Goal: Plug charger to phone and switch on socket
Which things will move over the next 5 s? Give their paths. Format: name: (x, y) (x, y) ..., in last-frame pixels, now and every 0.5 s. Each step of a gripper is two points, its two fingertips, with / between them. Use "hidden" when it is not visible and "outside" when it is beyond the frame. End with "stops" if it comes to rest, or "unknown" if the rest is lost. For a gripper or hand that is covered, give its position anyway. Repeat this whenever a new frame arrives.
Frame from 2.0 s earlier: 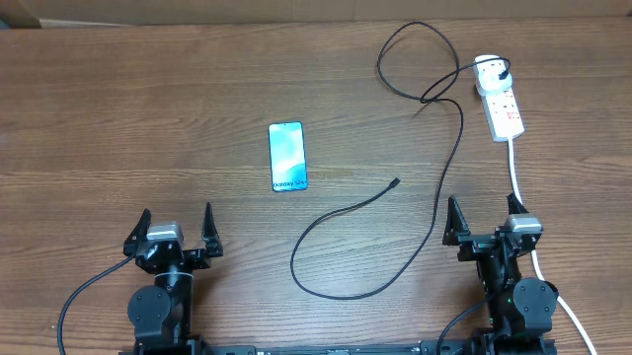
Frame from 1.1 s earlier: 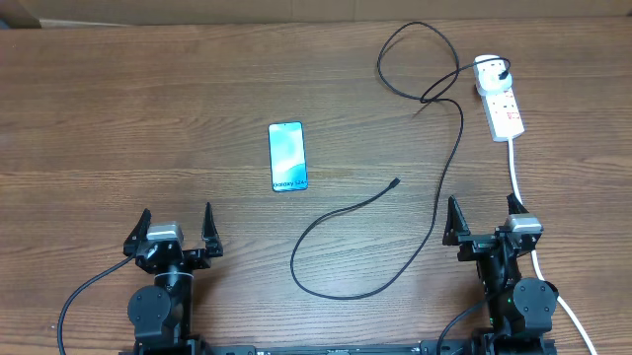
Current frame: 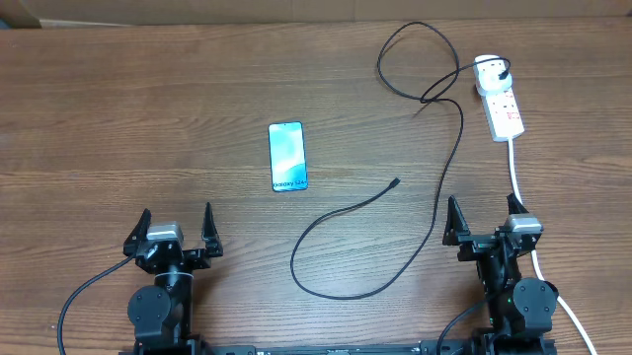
robot's left gripper: (151, 212)/(205, 207) (151, 212)/(205, 207) (151, 212)/(205, 207) (152, 210)/(206, 206) (144, 192)/(209, 201) (122, 149)/(197, 162) (184, 87)/(241, 94) (263, 114)/(315, 112) (270, 138)/(316, 127) (270, 154)/(314, 145) (266, 153)/(309, 147)

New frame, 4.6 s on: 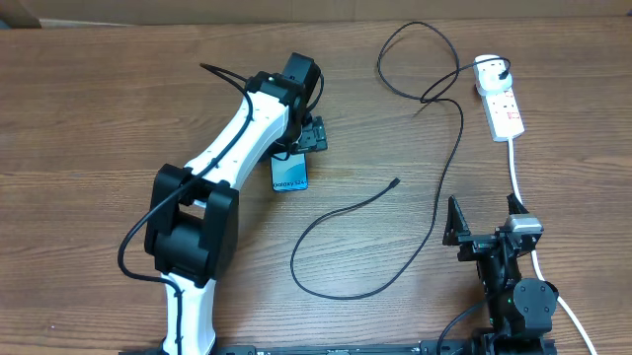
robot's left gripper: (269, 155)/(313, 147) (262, 152)/(305, 145) (265, 155)/(308, 149) (265, 160)/(307, 155) (264, 159)/(306, 154) (266, 157)/(309, 155) (268, 158)/(310, 155) (269, 162)/(310, 158) (271, 163)/(308, 160) stops

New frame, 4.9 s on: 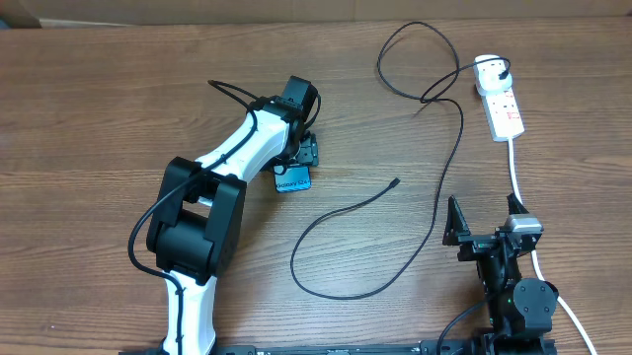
robot's left gripper: (272, 165)/(306, 162) (273, 167)/(305, 163) (272, 168)/(304, 165) (273, 163)/(304, 160) (274, 152)/(307, 149) (274, 144)/(315, 139) (273, 155)/(313, 151) (272, 156)/(312, 152) (277, 156)/(308, 153) stops

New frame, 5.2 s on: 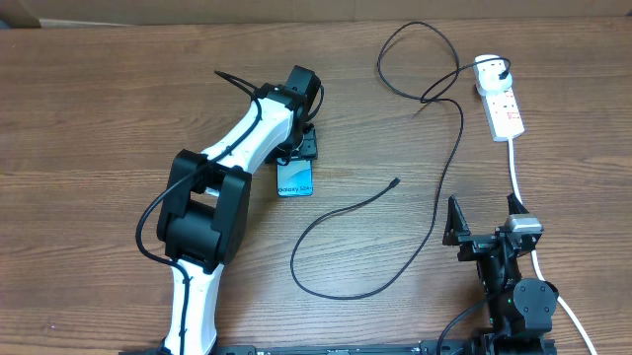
smartphone with blue screen: (294, 161) (292, 166) (292, 168) (288, 169) (292, 166) (304, 156) (311, 129) (312, 109) (313, 105) stops
robot's left gripper: (280, 159)/(306, 157) (279, 165)/(304, 163) (280, 167)/(305, 164) (273, 169)/(299, 166) (277, 159)/(303, 155) (296, 160)/(319, 150) (308, 128)/(317, 106) (310, 112)/(311, 86) stops
robot's right gripper: (455, 199)/(508, 196) (455, 199)/(508, 196) (454, 199)/(508, 196) (454, 199)/(508, 196) (455, 199)/(508, 196) (455, 199)/(508, 196) (455, 199)/(508, 196) (455, 199)/(508, 196) (455, 199)/(508, 195) (446, 206)/(501, 183) (438, 186)/(491, 157)

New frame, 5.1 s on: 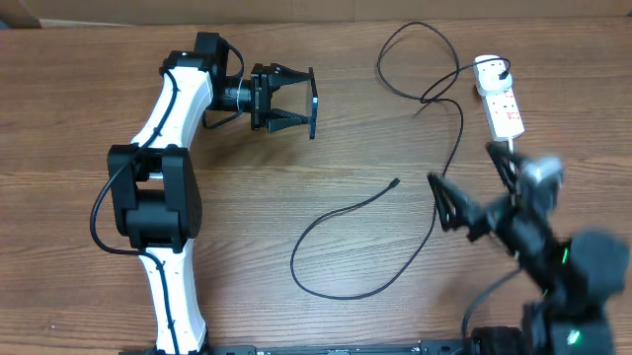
robot's right gripper: (432, 167)/(482, 138) (365, 121)/(385, 103) (302, 98)/(349, 90) (298, 105)/(338, 106) (301, 112)/(335, 113) (306, 119)/(333, 119) (304, 117)/(324, 118) (306, 119)/(323, 119) (308, 118)/(319, 118) stops

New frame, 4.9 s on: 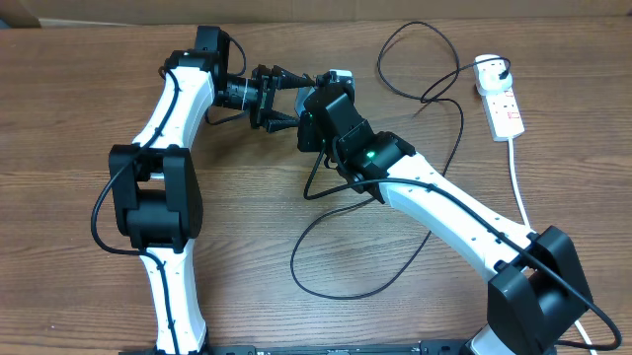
smartphone with blue screen: (311, 106) (311, 106) (310, 106) (309, 105) (308, 105) (319, 101) (333, 93) (347, 85) (346, 84) (342, 81) (313, 66)
robot's left gripper: (306, 117)/(312, 89) (305, 117)/(312, 89) (305, 117)/(312, 89) (304, 117)/(311, 87) (303, 121)/(314, 76) (299, 108)/(313, 69) (283, 85)/(308, 60) (229, 68)/(273, 51) (220, 67)/(266, 50) (229, 65)/(269, 40) (241, 66)/(261, 32)
robot's right gripper: (307, 118)/(317, 118) (308, 117)/(316, 117) (310, 117)/(315, 117) (315, 116)/(315, 116) (314, 118)/(314, 118) (337, 116)/(337, 116) (367, 104)/(367, 104) (352, 89)/(352, 89) (349, 87)/(349, 87) (347, 86)/(347, 86) (321, 68)/(321, 68)

